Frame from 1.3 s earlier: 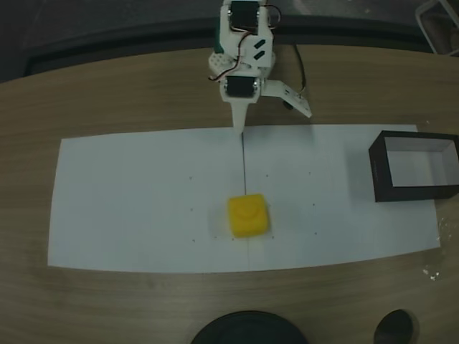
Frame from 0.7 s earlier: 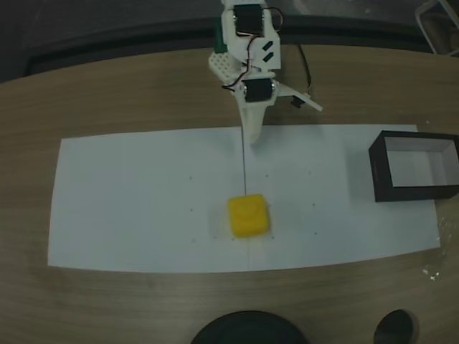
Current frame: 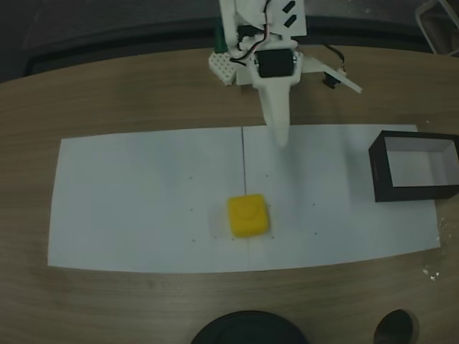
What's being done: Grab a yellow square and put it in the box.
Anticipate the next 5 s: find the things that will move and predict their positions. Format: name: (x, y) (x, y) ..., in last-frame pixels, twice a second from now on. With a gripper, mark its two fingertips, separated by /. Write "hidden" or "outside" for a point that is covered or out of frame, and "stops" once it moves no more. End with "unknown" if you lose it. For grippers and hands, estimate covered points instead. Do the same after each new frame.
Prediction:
yellow cube: (248, 216) (248, 216) (248, 216) (273, 199) (335, 156) (397, 114) (437, 106) (436, 140) (432, 156) (435, 160) (435, 160)
white robot gripper: (281, 148)/(283, 145) (265, 200)/(266, 213) (256, 202)/(256, 228) (276, 189)/(280, 214) (331, 149)/(346, 165) (386, 110)/(412, 117) (423, 104)/(453, 105) (426, 134)/(456, 138) (418, 126)/(439, 131) (349, 75)/(354, 74) (268, 60)/(269, 58)

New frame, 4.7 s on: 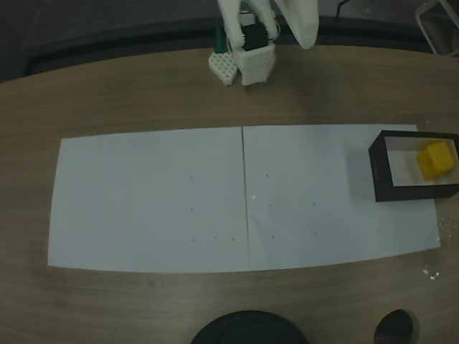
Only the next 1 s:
white robot gripper: (306, 49)/(308, 47) (243, 68)/(243, 65) (244, 125)/(244, 124)

